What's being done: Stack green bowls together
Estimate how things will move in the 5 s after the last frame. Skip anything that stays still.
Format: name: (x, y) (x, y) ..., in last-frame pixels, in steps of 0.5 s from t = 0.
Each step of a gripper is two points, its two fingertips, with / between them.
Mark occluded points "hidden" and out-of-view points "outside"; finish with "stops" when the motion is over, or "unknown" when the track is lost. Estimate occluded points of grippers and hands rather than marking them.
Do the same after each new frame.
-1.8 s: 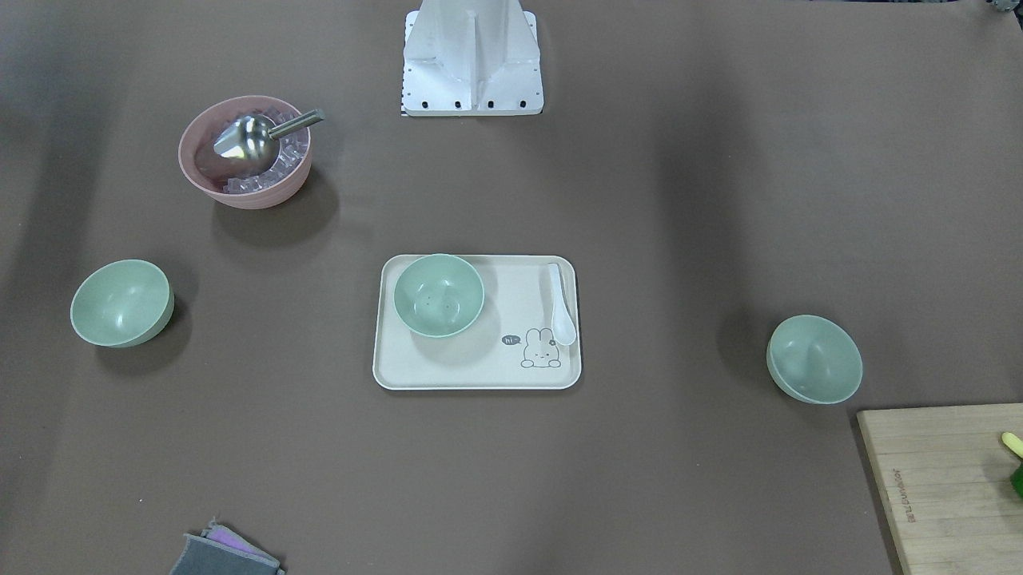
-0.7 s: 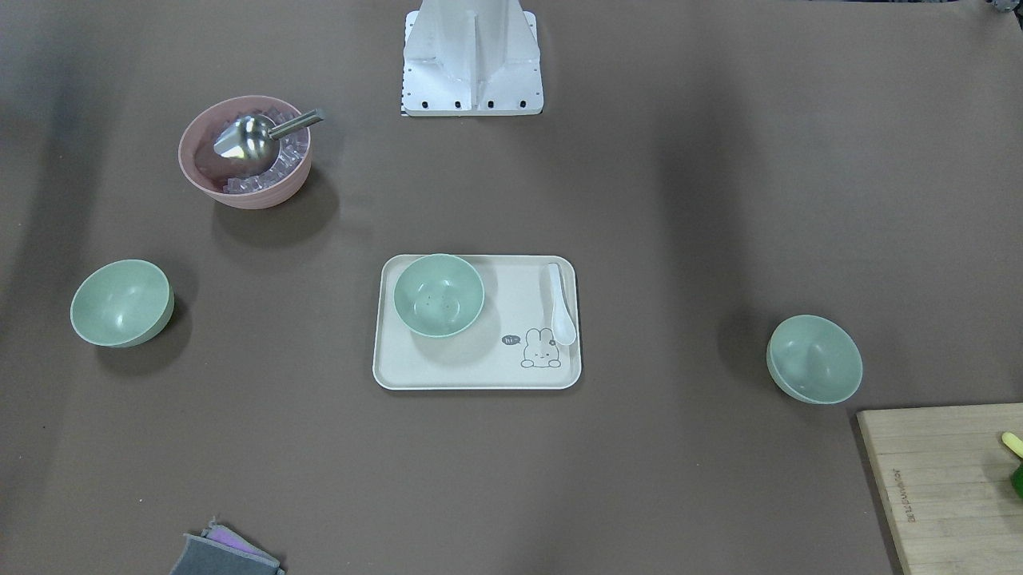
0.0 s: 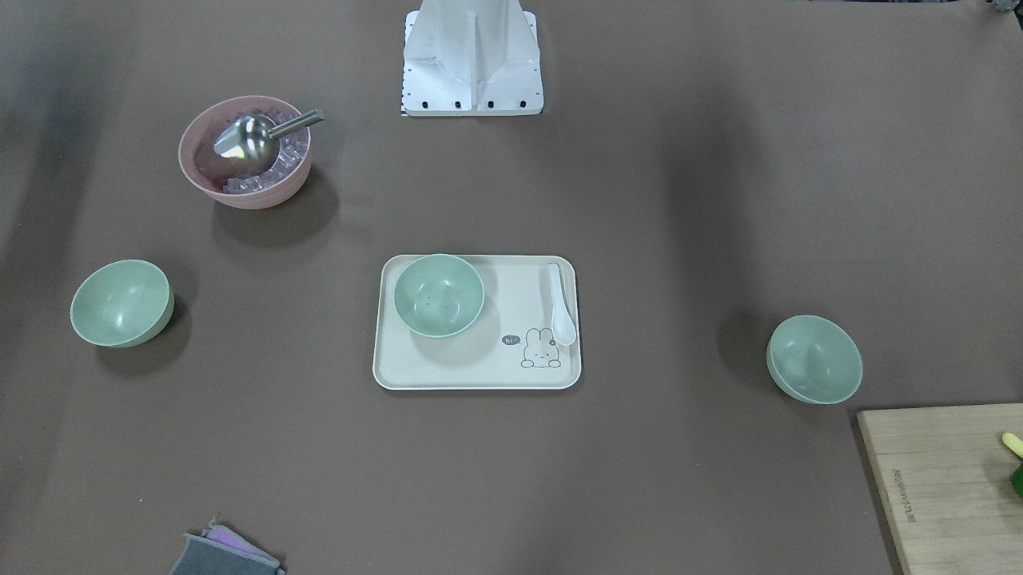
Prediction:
green bowl: (814, 359) (814, 359) (814, 359) (814, 359) (814, 359) (814, 359) (814, 359) (814, 359) (814, 359) (802, 357) (788, 355)
robot's left gripper: outside outside outside outside/(971, 259) (952, 314)/(899, 313) (916, 334)/(862, 333) (878, 343)/(823, 338) (872, 348)/(819, 343) (867, 352)/(818, 346) (843, 354)/(833, 353) (833, 359)/(830, 358)

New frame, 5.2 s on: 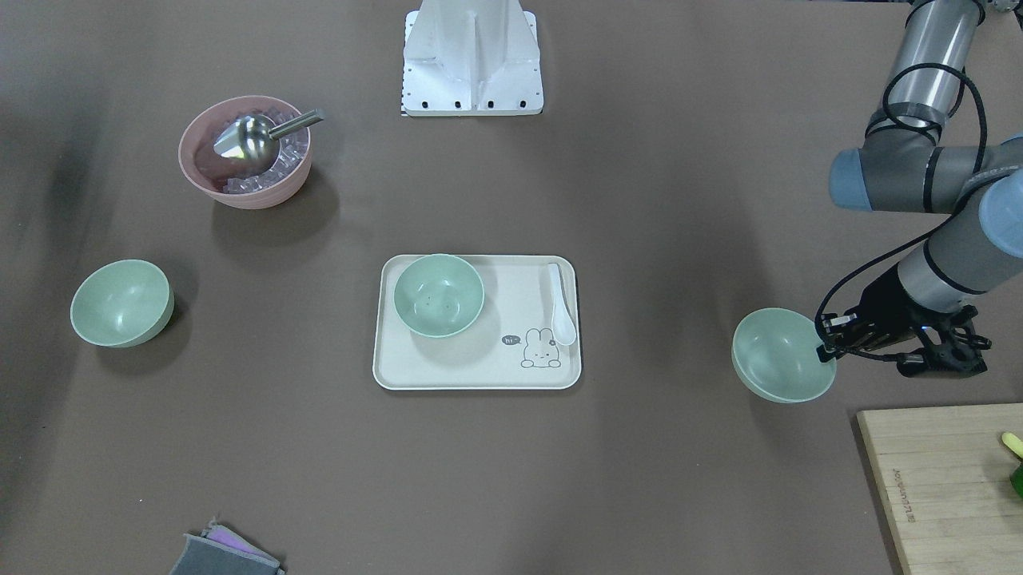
green bowl: (783, 355) (660, 321) (536, 287) (494, 282) (469, 284) (444, 286) (438, 287) (435, 289) stops
robot's left gripper: (823, 356)/(820, 356) (732, 313)/(730, 313) (578, 270)/(575, 270) (495, 265)/(492, 266) (485, 270)/(482, 271) (483, 269)/(481, 270) (483, 270)/(480, 271) (479, 273)/(477, 273) stops

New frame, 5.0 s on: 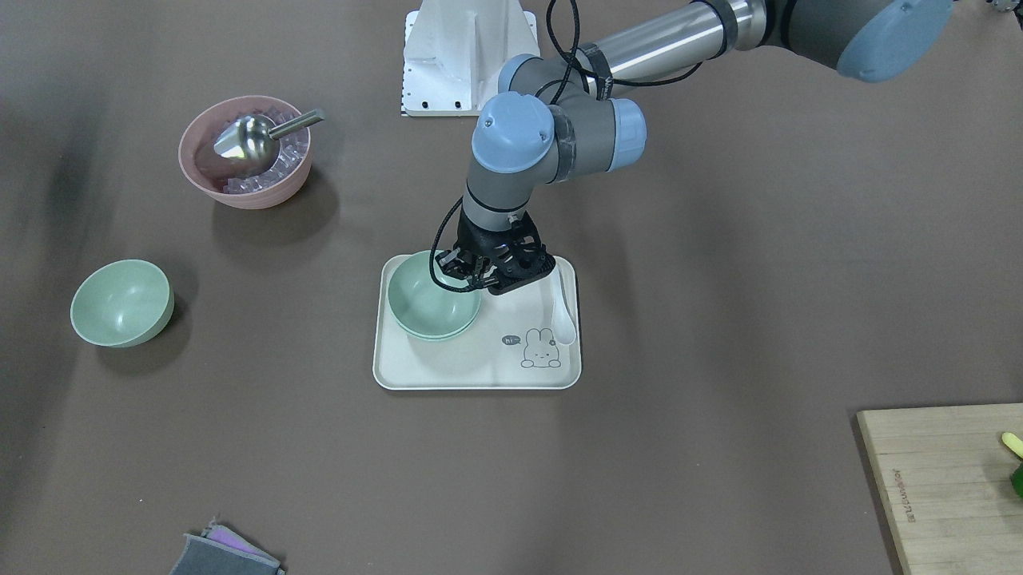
green bowl: (121, 303) (121, 303) (121, 303) (121, 303) (121, 303) (121, 303) (121, 303) (121, 303) (121, 303) (127, 303) (144, 303)
robot's left gripper: (476, 279)/(474, 279) (474, 278)/(472, 279) (476, 275)/(467, 278) (495, 260)/(443, 275) (561, 239)/(508, 250) (717, 230)/(658, 231) (904, 233)/(840, 222) (938, 228)/(873, 216) stops
robot's right gripper: outside outside outside outside outside (5, 269)/outside (60, 286)/outside (101, 306)/(50, 305) (95, 305)/(71, 304) (85, 301)/(77, 301) (90, 295)/(87, 295)

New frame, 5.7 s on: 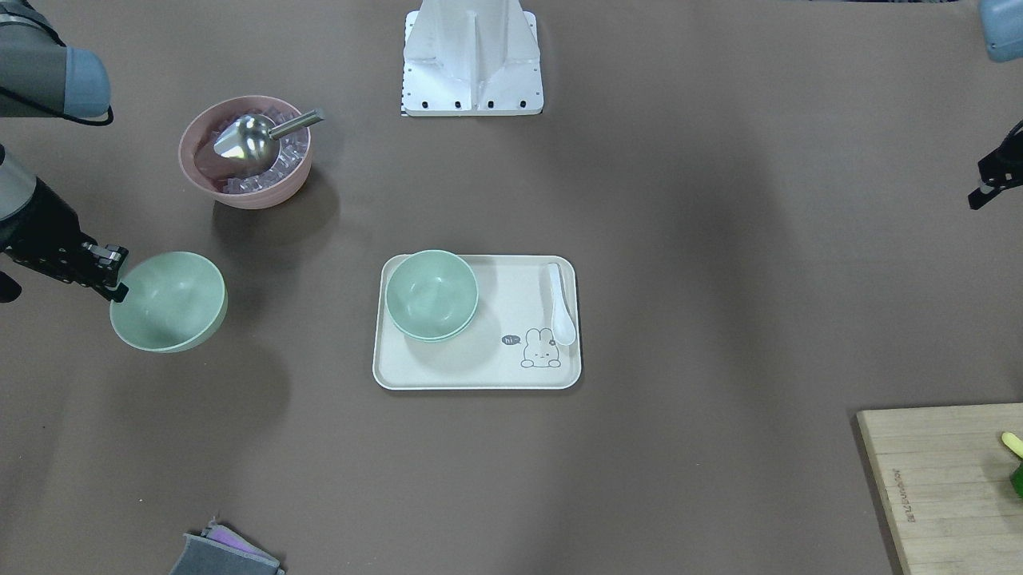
green bowl: (168, 302) (258, 286) (347, 271) (403, 278) (420, 283) (429, 289) stops
robot's left gripper: outside/(974, 205) outside outside stops
robot's right gripper: (126, 297)/(123, 297) (203, 278)/(200, 277) (307, 258)/(304, 258) (369, 265)/(366, 264) (383, 266)/(380, 265) (389, 267)/(387, 266) (399, 280)/(397, 279) stops

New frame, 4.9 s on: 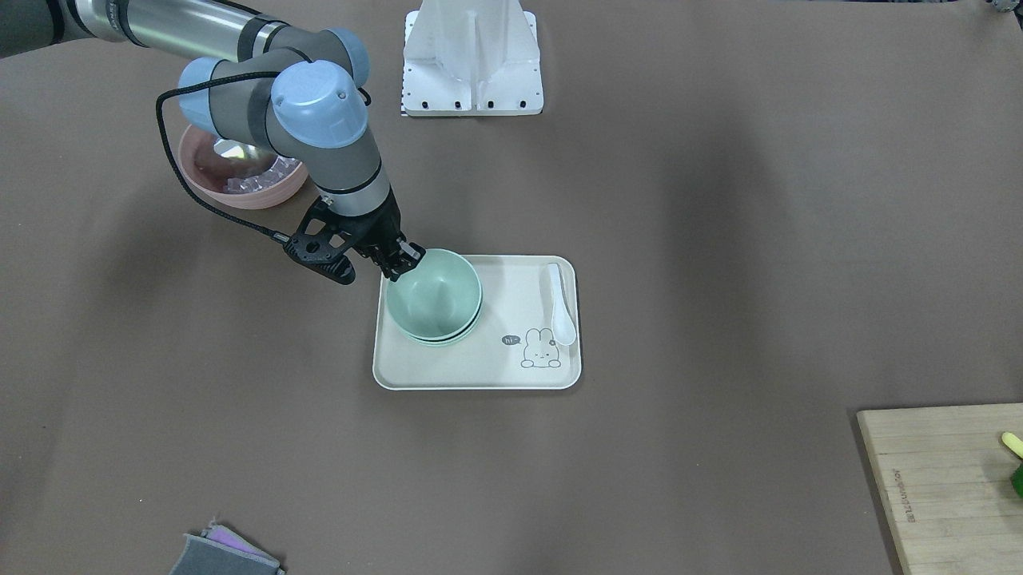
robot's right gripper: (397, 277)/(395, 276) (399, 275)/(397, 274) (399, 278)/(396, 277) (401, 290)/(382, 283) (412, 292)/(357, 276) (318, 305)/(256, 295) (119, 291)/(46, 290) outside outside stops

